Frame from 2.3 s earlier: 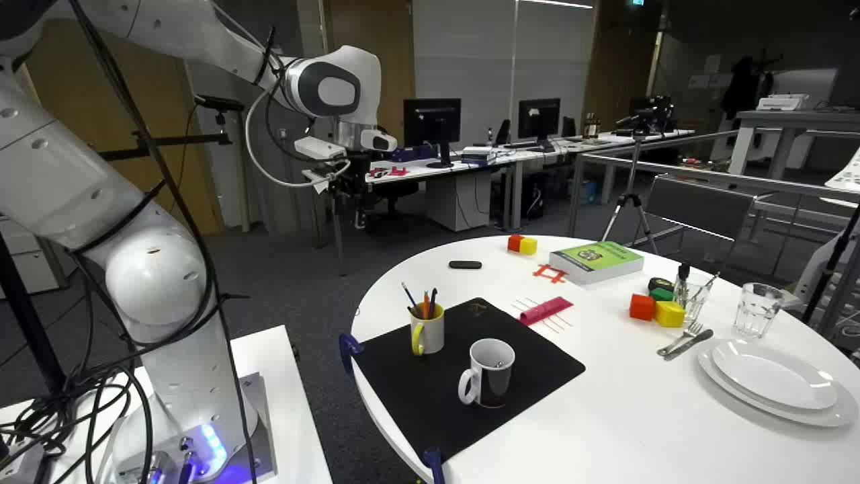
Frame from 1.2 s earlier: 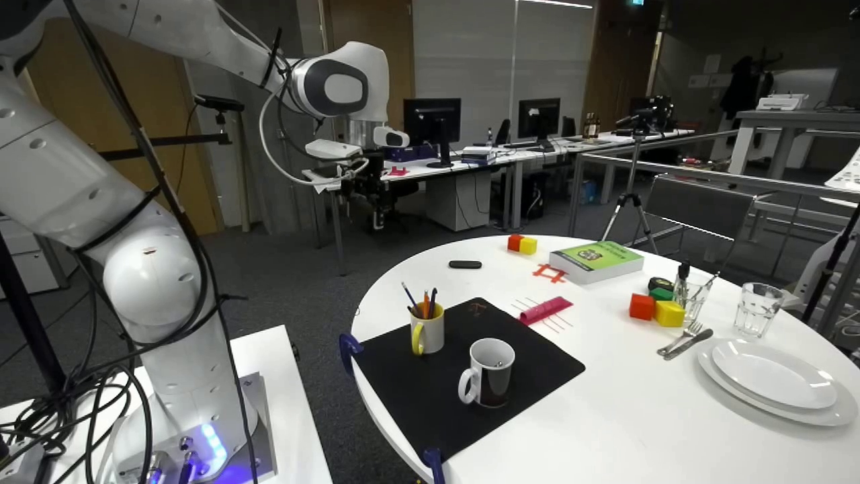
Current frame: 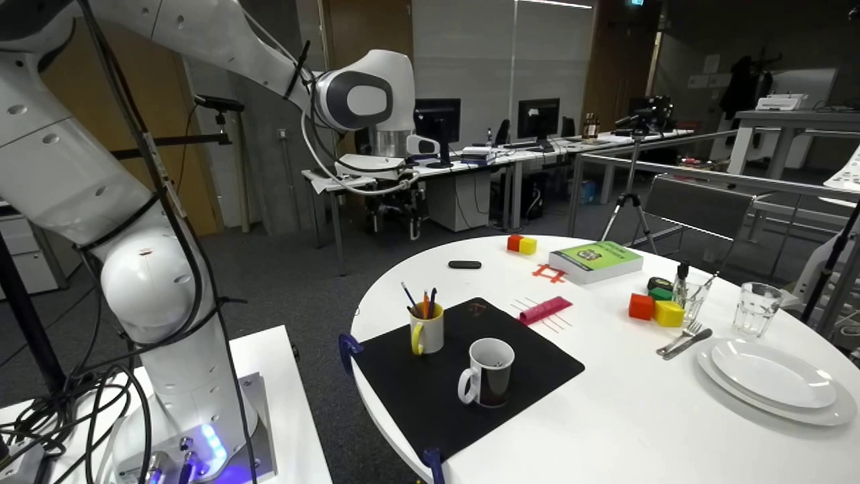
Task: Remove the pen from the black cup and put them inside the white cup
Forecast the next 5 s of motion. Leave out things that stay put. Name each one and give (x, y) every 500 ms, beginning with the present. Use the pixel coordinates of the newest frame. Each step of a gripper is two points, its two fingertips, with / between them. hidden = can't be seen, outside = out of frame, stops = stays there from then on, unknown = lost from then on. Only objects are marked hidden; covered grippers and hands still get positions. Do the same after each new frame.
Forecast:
gripper: (416, 238)/(383, 231) (410, 229)/(375, 229) (430, 235)/(393, 236) (451, 256)/(412, 256) (475, 275)/(433, 277) (481, 284)/(438, 284) (485, 286)/(443, 288) (492, 304)/(449, 307) (506, 323)/(462, 324) (508, 336)/(476, 336) (516, 339)/(482, 339)

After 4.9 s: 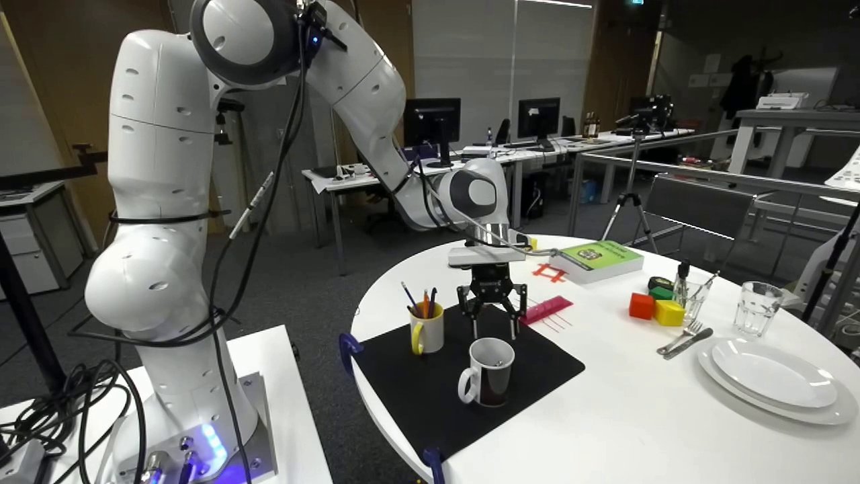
gripper: (514, 338)/(480, 338) (516, 338)/(486, 339) (513, 338)/(482, 338) (509, 341)/(483, 341) (508, 344)/(481, 343) (508, 348)/(481, 347) (506, 351)/(479, 349) (509, 353)/(481, 352) (509, 357)/(482, 356) (506, 362)/(479, 360) (503, 363)/(482, 361)

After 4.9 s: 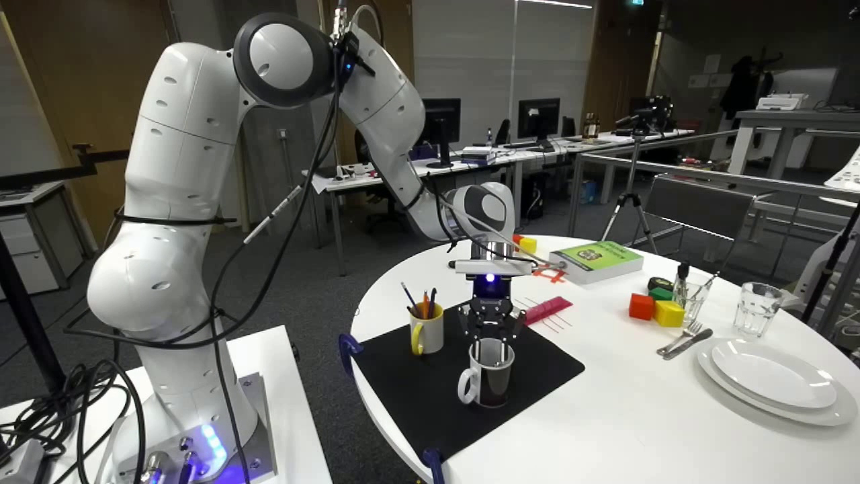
dark pen: (496, 379) (496, 379) (496, 378) (497, 377) (498, 374) (508, 357) (506, 340) (494, 319) (484, 293) (474, 275) (458, 270)
gripper: (504, 363)/(481, 361) (504, 365)/(483, 363) (503, 367)/(487, 365) (497, 367)/(492, 367) (502, 362)/(497, 362) (514, 343)/(508, 343) (510, 329)/(504, 328) (494, 309)/(489, 308) (484, 282)/(479, 281) (469, 259)/(465, 259) (453, 254)/(449, 254)

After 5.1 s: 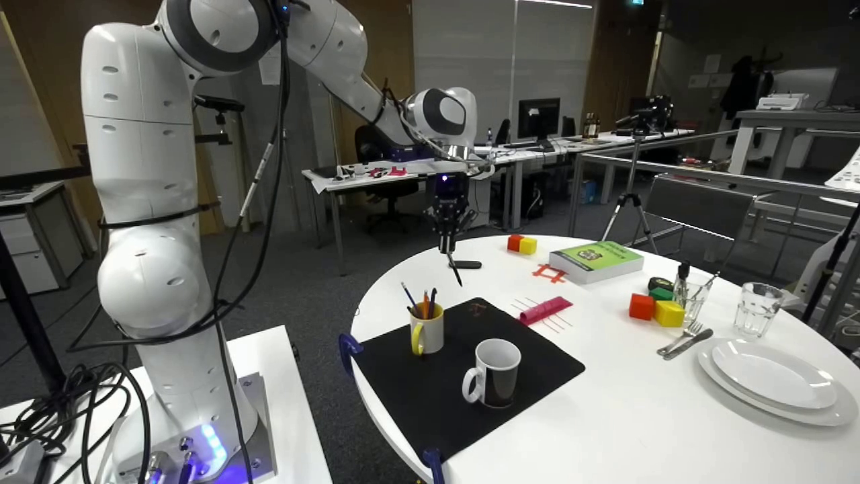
dark pen: (456, 269) (438, 271) (427, 276) (427, 283) (431, 290) (434, 296) (432, 299) (431, 304) (431, 309) (431, 313) (430, 316)
gripper: (451, 254)/(446, 254) (434, 256)/(430, 256) (423, 261)/(420, 260) (424, 268)/(421, 267) (430, 276)/(427, 275) (434, 283)/(431, 281) (432, 285)/(429, 284) (432, 288)/(428, 286) (432, 296)/(429, 294) stops

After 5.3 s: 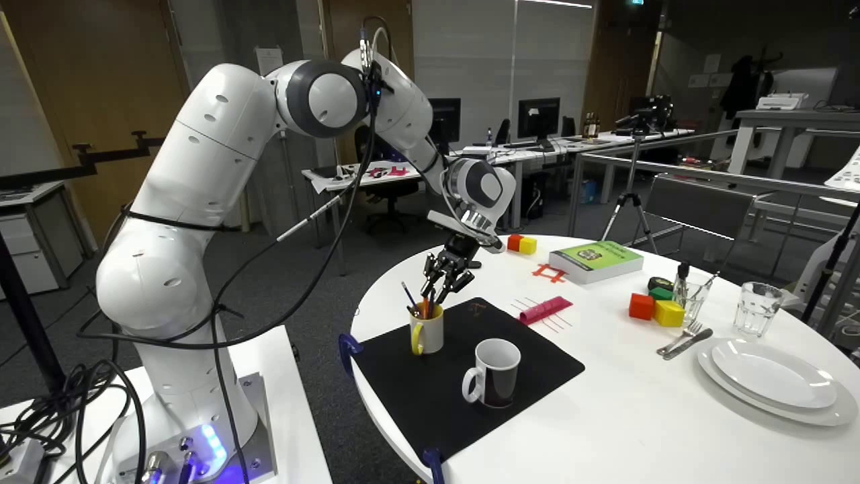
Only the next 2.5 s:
gripper: (436, 304)/(425, 298) (449, 302)/(423, 287) (459, 292)/(432, 278) (469, 275)/(441, 262) (479, 246)/(450, 237) (480, 228)/(451, 221)

